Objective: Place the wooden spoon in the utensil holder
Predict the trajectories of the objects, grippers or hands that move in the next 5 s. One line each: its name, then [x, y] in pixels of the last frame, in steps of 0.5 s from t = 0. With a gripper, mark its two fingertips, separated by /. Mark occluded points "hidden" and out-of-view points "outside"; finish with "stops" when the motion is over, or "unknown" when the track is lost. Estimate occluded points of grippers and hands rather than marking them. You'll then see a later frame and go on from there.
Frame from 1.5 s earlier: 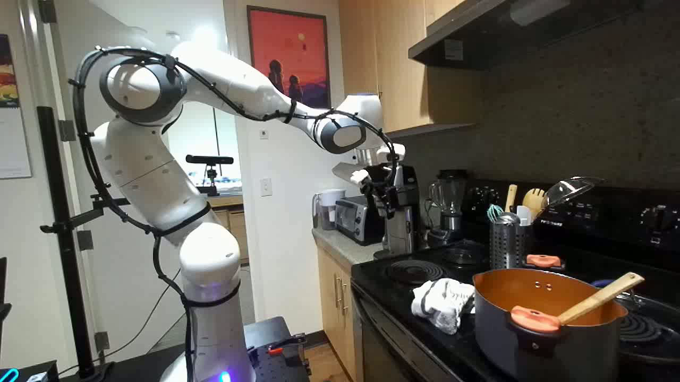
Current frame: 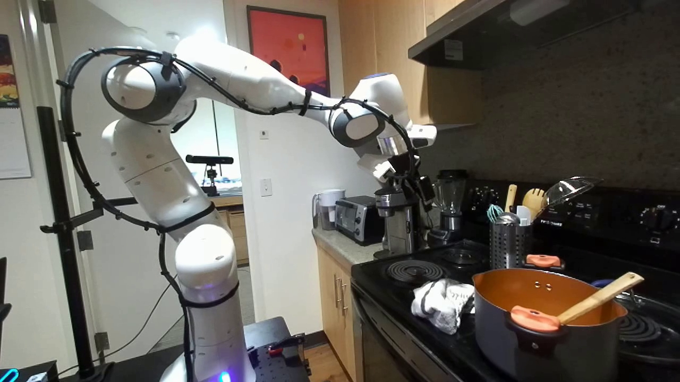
gripper: [429, 209]/[410, 198] [449, 209]/[431, 197] [453, 216]/[435, 203] [492, 218]/[475, 202] [533, 239]/[522, 217] [535, 244]/[524, 222] [568, 252]/[560, 227] [614, 274]/[607, 249] [649, 286]/[637, 260] [641, 293]/[628, 268] [639, 301]/[622, 278]

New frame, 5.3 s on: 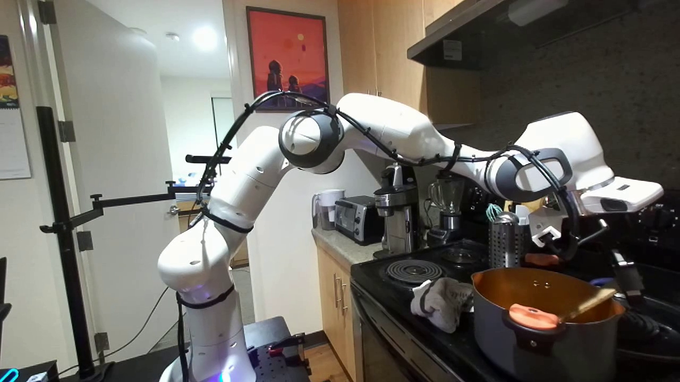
wooden spoon: [578, 310] [564, 288] [566, 272] [570, 263] [579, 286] [574, 320] stops
gripper: [640, 303]/[630, 289] [633, 285]/[631, 283] [630, 257]/[628, 255] [630, 227]/[628, 225] [621, 198]/[619, 197] [613, 192]/[610, 190] [621, 240]/[609, 225] [596, 270]/[593, 248] [575, 308]/[578, 283] [577, 326]/[583, 298] [586, 324]/[594, 294]

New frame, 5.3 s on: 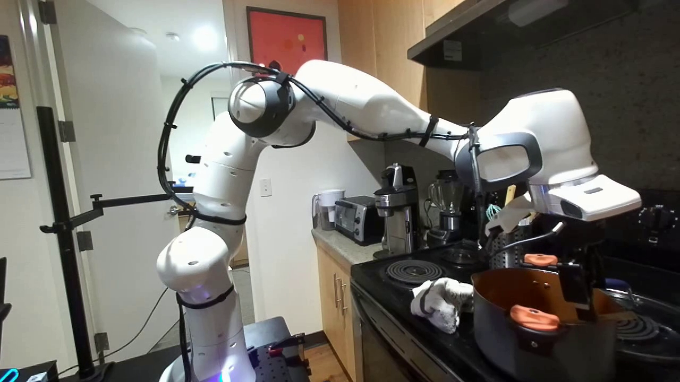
wooden spoon: [574, 320] [574, 320] [574, 320] [583, 317] [587, 308] [581, 287] [572, 253] [562, 213] [551, 190] [545, 185] [541, 183]
gripper: [592, 318]/[599, 287] [600, 317]/[608, 285] [612, 320]/[624, 285] [620, 325]/[628, 301] [627, 313]/[630, 302] [625, 284]/[627, 273] [630, 235]/[629, 225] [616, 183]/[613, 174] [592, 165]/[589, 157] [578, 160]/[576, 152] [578, 160]/[576, 152]

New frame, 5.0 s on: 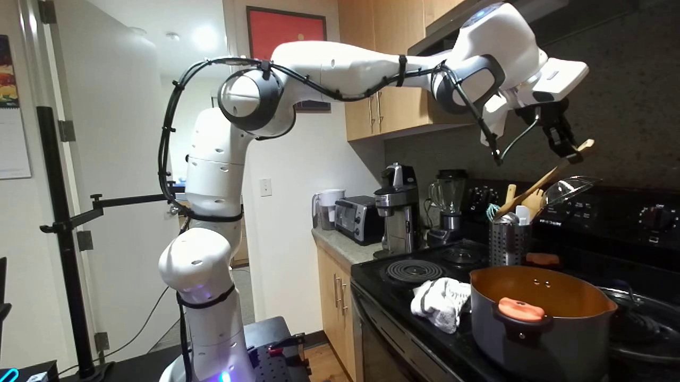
wooden spoon: [541, 183] [540, 171] [534, 134] [530, 134] [525, 141] [527, 157] [528, 171] [526, 174] [519, 169] stops
gripper: [578, 160]/[576, 152] [575, 151]/[573, 143] [565, 110]/[561, 103] [555, 107]/[548, 101] [547, 113]/[539, 108] [551, 126]/[543, 121] [551, 143]/[543, 138] [548, 145]/[540, 141] [540, 140]/[532, 136] [534, 137]/[526, 134] [530, 132]/[521, 130]

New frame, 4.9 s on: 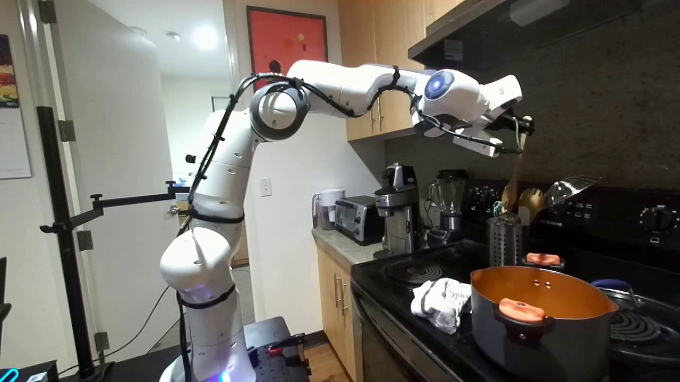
wooden spoon: [516, 168] [515, 169] [517, 159] [517, 153] [515, 144] [514, 146] [513, 146] [516, 157] [519, 164] [522, 169] [524, 174]
gripper: [531, 132]/[522, 130] [528, 133]/[519, 131] [529, 122]/[520, 121] [530, 117]/[520, 116] [526, 105]/[517, 104] [525, 109]/[516, 108] [525, 110]/[516, 109] [531, 121]/[522, 119] [533, 127]/[524, 124] [530, 123]/[521, 122] [536, 136]/[527, 135]

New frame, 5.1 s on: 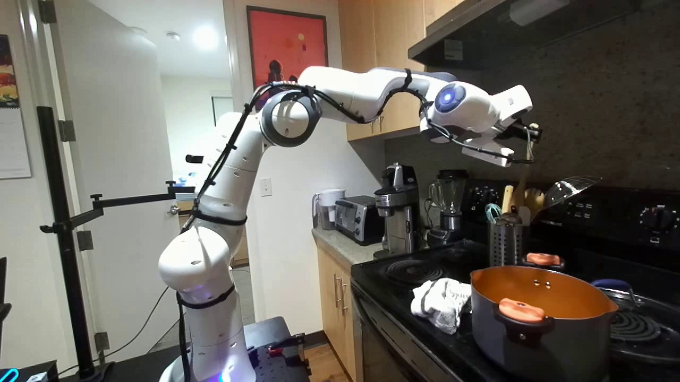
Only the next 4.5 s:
wooden spoon: [525, 175] [524, 182] [524, 185] [523, 185] [523, 185] [521, 184] [517, 184] [516, 187] stops
gripper: [537, 140]/[528, 138] [538, 150]/[528, 148] [537, 150]/[527, 148] [533, 148]/[523, 147] [533, 148]/[523, 147] [532, 148]/[522, 147] [525, 146]/[516, 145] stops

